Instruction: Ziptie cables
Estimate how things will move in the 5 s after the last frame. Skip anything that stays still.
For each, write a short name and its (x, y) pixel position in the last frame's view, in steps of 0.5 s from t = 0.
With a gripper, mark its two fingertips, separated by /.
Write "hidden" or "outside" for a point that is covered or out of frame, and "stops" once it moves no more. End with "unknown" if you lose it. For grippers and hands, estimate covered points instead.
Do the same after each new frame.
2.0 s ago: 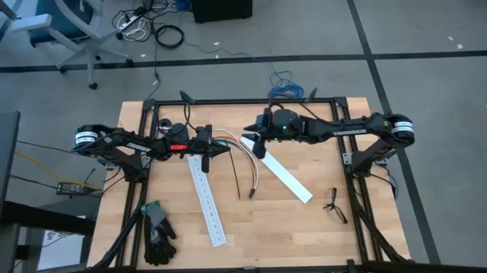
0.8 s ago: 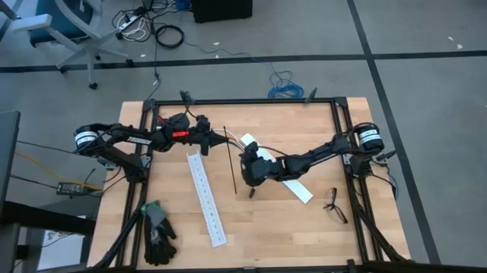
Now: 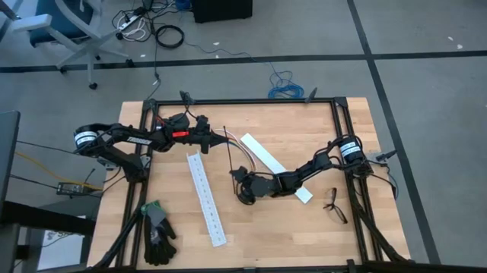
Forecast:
robot's left gripper: (228, 139)/(228, 139) (228, 138)/(228, 138) (230, 142)/(230, 142) (232, 148)/(232, 148) (232, 144)/(232, 144) (231, 145)/(231, 145) (231, 148)/(231, 148) (231, 149)/(231, 149) (231, 148)/(231, 148) (231, 147)/(231, 147) (230, 151)/(230, 151)
robot's right gripper: (231, 176)/(229, 175) (231, 180)/(230, 179) (226, 176)/(226, 176) (224, 171)/(224, 171) (222, 169)/(222, 169) (228, 167)/(228, 167) stops

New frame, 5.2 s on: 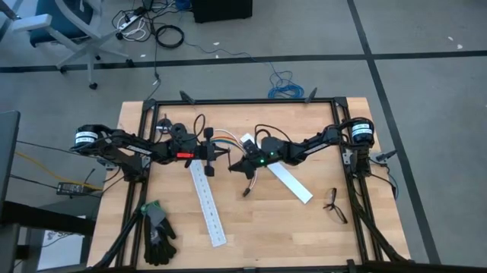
black zip tie: (229, 159) (230, 163) (231, 164) (231, 164) (232, 166) (234, 171) (234, 171) (235, 171) (237, 164) (240, 158) (240, 163)
robot's left gripper: (230, 151)/(230, 151) (229, 153)/(229, 153) (229, 154)/(229, 154) (229, 154)/(229, 156) (230, 153)/(230, 155) (230, 152)/(230, 155) (226, 153)/(227, 156) (229, 166)/(230, 168) (231, 163)/(232, 164) (234, 163)/(234, 163) (233, 168)/(233, 168)
robot's right gripper: (228, 169)/(228, 169) (231, 174)/(231, 174) (231, 171)/(231, 171) (231, 172)/(231, 172) (231, 171)/(231, 171) (231, 171)/(231, 171) (229, 172)/(229, 172) (232, 166)/(232, 166) (231, 155)/(231, 155) (234, 163)/(234, 163) (237, 174)/(237, 174)

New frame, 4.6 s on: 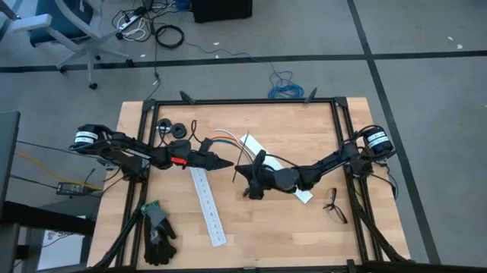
black zip tie: (240, 156) (240, 166) (244, 171) (249, 174) (252, 168) (250, 172) stops
robot's left gripper: (234, 163)/(234, 163) (232, 170)/(233, 169) (239, 171)/(239, 170) (251, 174)/(251, 173) (248, 176)/(249, 175) (249, 174)/(250, 173) (250, 172)/(251, 171) (250, 172)/(251, 171) (250, 168)/(251, 167) (251, 166)/(251, 165) (251, 160)/(251, 159)
robot's right gripper: (235, 168)/(235, 168) (237, 175)/(237, 175) (238, 179)/(238, 179) (241, 178)/(241, 178) (246, 181)/(246, 181) (244, 183)/(244, 183) (241, 187)/(241, 187) (241, 188)/(241, 188) (243, 186)/(243, 186) (242, 190)/(242, 190) (242, 191)/(242, 191)

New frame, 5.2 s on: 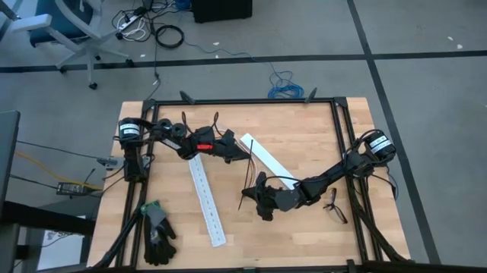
black zip tie: (247, 174) (246, 175) (245, 176) (246, 177) (246, 177) (246, 169) (244, 159) (241, 149) stops
robot's left gripper: (251, 156)/(251, 156) (251, 154)/(251, 154) (250, 151)/(251, 150) (250, 146)/(250, 146) (250, 146)/(250, 146) (250, 146)/(250, 146) (250, 143)/(250, 143) (243, 137)/(243, 137) (240, 131)/(240, 131) stops
robot's right gripper: (242, 193)/(242, 193) (240, 197)/(240, 197) (240, 195)/(240, 195) (241, 195)/(241, 195) (240, 195)/(240, 195) (239, 184)/(239, 184) (237, 173)/(237, 173) (237, 159)/(237, 159) (235, 158)/(235, 158) (235, 156)/(235, 156) (238, 154)/(238, 154)

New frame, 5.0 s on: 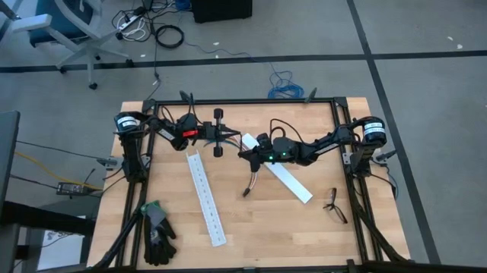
black zip tie: (241, 146) (241, 146) (241, 146) (241, 146) (241, 146) (242, 146) (241, 143) (241, 140) (242, 140) (241, 143) (229, 146)
robot's left gripper: (240, 133)/(240, 133) (240, 133)/(240, 133) (242, 131)/(242, 131) (242, 132)/(242, 132) (242, 133)/(242, 133) (242, 134)/(242, 134) (242, 136)/(242, 136) (242, 138)/(242, 138) (243, 140)/(243, 140) (242, 143)/(242, 143) (228, 143)/(228, 143)
robot's right gripper: (238, 154)/(238, 154) (238, 155)/(238, 155) (238, 155)/(238, 155) (238, 155)/(238, 155) (238, 155)/(238, 155) (239, 152)/(239, 152) (240, 151)/(240, 151) (240, 141)/(240, 141) (240, 140)/(240, 140) (240, 152)/(240, 150) (251, 154)/(251, 150)

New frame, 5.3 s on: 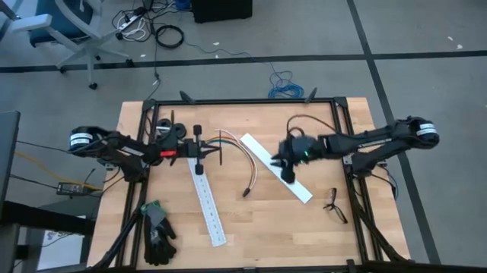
black zip tie: (221, 149) (222, 157) (222, 160) (221, 160) (221, 160) (221, 161) (221, 162) (227, 163) (239, 165) (243, 166) (245, 165)
multicolored cable bundle: (243, 152) (243, 152) (243, 152) (242, 151) (240, 149) (272, 133) (283, 143) (277, 155) (273, 156) stops
robot's left gripper: (222, 149)/(222, 149) (223, 158)/(223, 158) (223, 159)/(223, 159) (223, 160)/(223, 160) (223, 160)/(223, 160) (223, 160)/(223, 160) (223, 160)/(223, 160) (227, 164)/(227, 164) (243, 164)/(243, 164) (248, 165)/(248, 165) (248, 164)/(248, 164)
robot's right gripper: (270, 165)/(271, 161) (261, 180)/(261, 175) (251, 195)/(249, 191) (250, 193)/(247, 189) (238, 177)/(238, 177) (273, 120)/(273, 120) (266, 152)/(266, 152) (246, 174)/(246, 174) stops

